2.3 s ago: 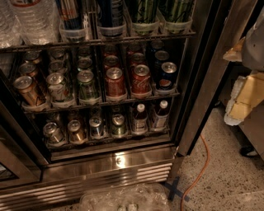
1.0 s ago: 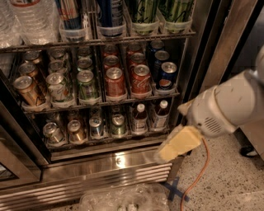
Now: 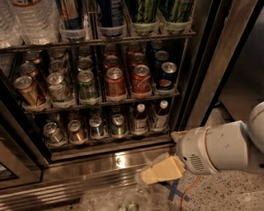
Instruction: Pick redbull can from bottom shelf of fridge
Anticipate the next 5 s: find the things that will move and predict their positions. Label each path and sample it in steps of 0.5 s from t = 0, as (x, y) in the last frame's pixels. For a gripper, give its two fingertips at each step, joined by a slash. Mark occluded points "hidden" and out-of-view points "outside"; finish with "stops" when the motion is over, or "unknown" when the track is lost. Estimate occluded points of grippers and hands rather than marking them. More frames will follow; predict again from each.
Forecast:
robot gripper: (138, 179)/(171, 134) (127, 188)/(164, 148) (120, 209)/(159, 182) (118, 209)/(159, 190) (117, 209)/(161, 191) (114, 209)/(160, 188) (112, 204)/(158, 184) (101, 191)/(147, 171) (85, 187)/(132, 167) (83, 184)/(130, 166) (82, 183)/(129, 166)

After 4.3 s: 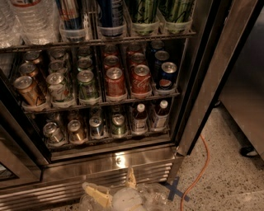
robot gripper: (84, 185)/(130, 167) (83, 183)/(129, 166) (78, 177)/(124, 162) (72, 169)/(118, 156) (69, 163)/(116, 150) (68, 158)/(115, 144) (69, 150)/(112, 135) (72, 144)/(108, 130) (76, 140)/(106, 128) (80, 137)/(106, 128) (84, 134)/(109, 128)

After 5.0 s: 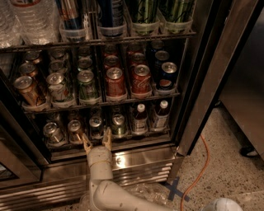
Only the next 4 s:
Red Bull can: (97, 127) (97, 127) (97, 127) (97, 127) (98, 127) (98, 126) (100, 123) (102, 122) (104, 128)
robot gripper: (84, 134)/(109, 128) (85, 130)/(109, 124) (86, 126)/(109, 121) (87, 122)/(109, 118) (88, 121)/(107, 117) (90, 120)/(105, 117) (92, 116)/(107, 114) (93, 116)/(110, 113) (92, 124)/(111, 119)

